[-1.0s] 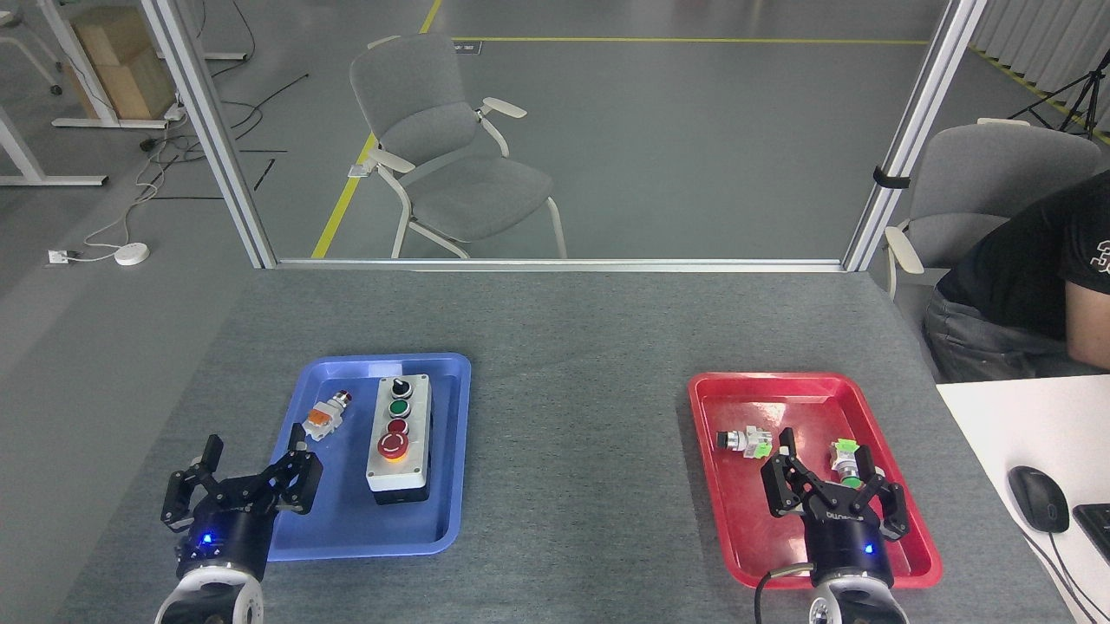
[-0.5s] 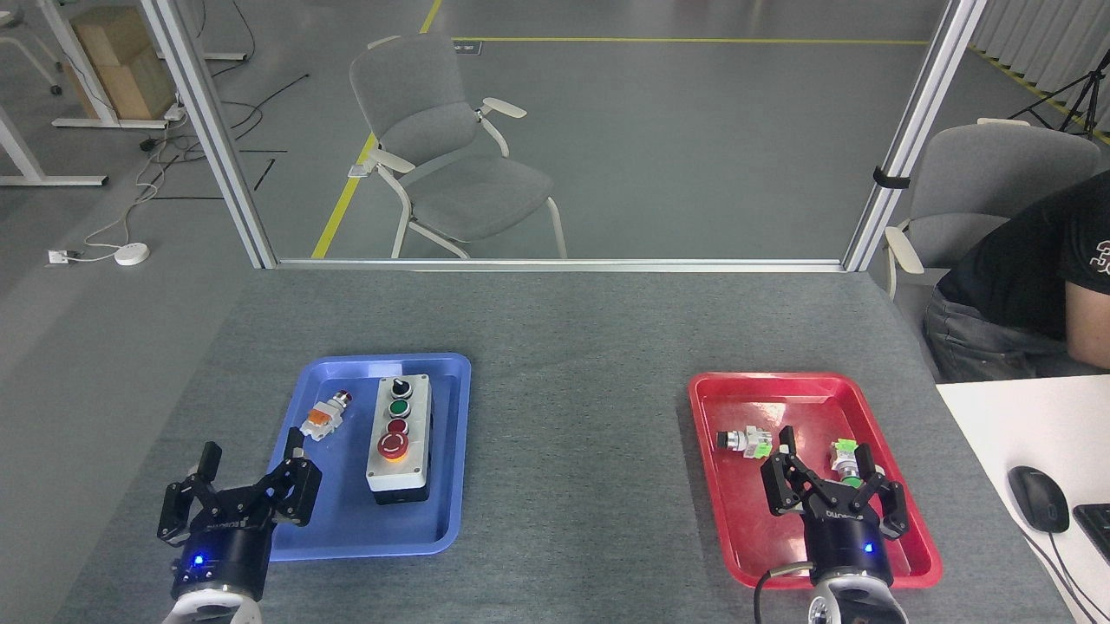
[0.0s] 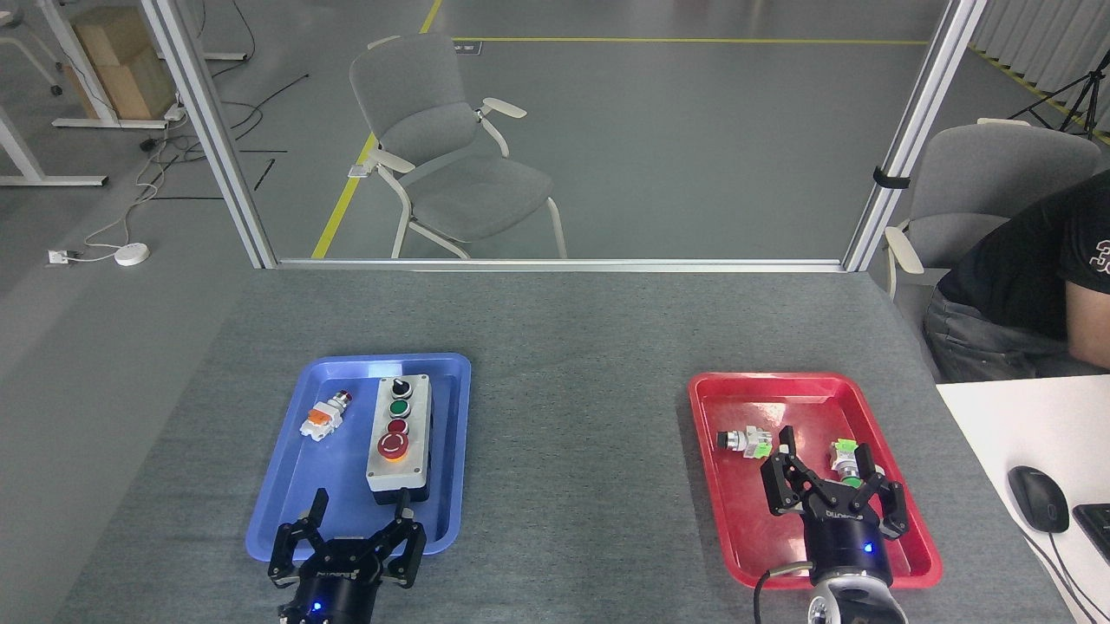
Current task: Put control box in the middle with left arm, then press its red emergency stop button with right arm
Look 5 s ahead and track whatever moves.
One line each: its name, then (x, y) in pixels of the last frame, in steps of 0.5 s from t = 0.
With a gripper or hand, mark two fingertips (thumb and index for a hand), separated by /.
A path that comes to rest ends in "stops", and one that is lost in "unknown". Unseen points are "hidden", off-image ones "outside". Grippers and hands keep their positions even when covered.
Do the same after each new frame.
grey push-button control box: (401, 437) (401, 437) (401, 437) (398, 436) (395, 434) (395, 425) (400, 402) (408, 380) (528, 403) (611, 420) (607, 437)
robot's left gripper: (322, 491)/(396, 488) (373, 487)/(441, 484) (374, 490)/(440, 484) (354, 488)/(418, 479) (346, 451)/(409, 441) (356, 457)/(412, 446) (393, 426)/(393, 426) (392, 379)/(392, 379) (506, 405)/(506, 405) (612, 424)/(612, 424) (590, 442)/(599, 446)

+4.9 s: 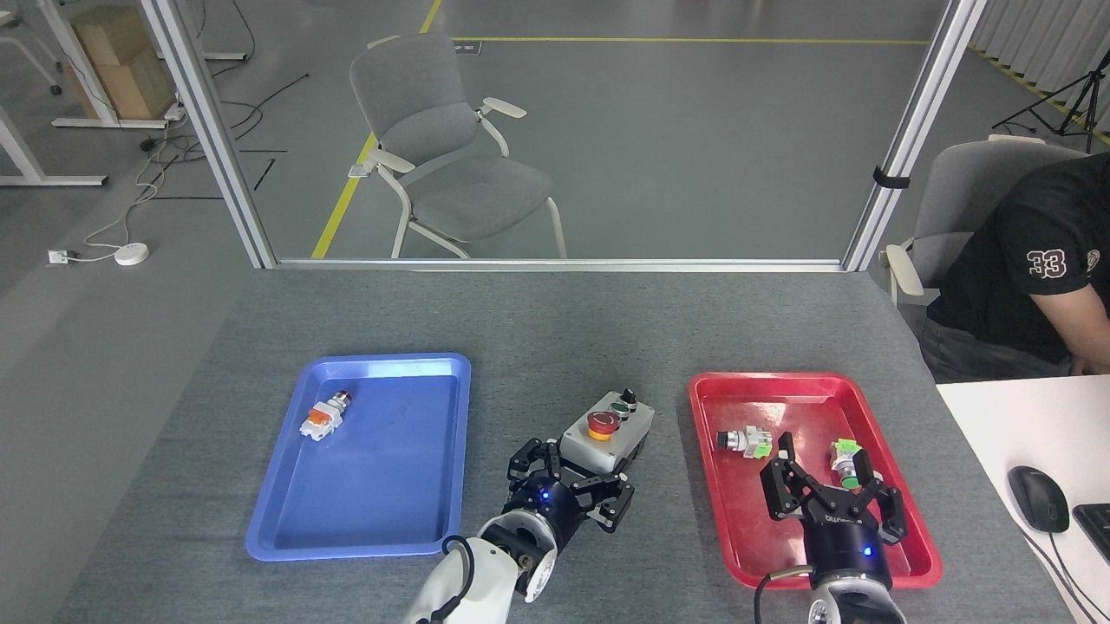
grey push-button control box: (609, 435) (600, 445) (594, 469) (590, 484) stops
human hand: outside outside outside outside outside outside outside outside (1077, 461)/(1067, 469) (1075, 480)/(1062, 494) (1072, 491)/(1058, 510)
robot's left gripper: (596, 444)/(596, 444) (559, 460)/(606, 481) (545, 498)/(603, 524) (512, 512)/(570, 544) (340, 494)/(405, 516) (184, 418)/(249, 403) (178, 425)/(242, 405) (181, 436)/(246, 416) (197, 460)/(262, 440) (205, 474)/(269, 451) (205, 474)/(269, 452)
robot's right gripper: (855, 451)/(786, 436) (855, 450)/(786, 436) (855, 446)/(786, 432) (845, 429)/(804, 418) (811, 395)/(811, 395) (661, 401)/(661, 401) (603, 451)/(603, 451) (570, 467)/(570, 467) (573, 485)/(573, 485) (628, 430)/(576, 446) (743, 390)/(685, 385)

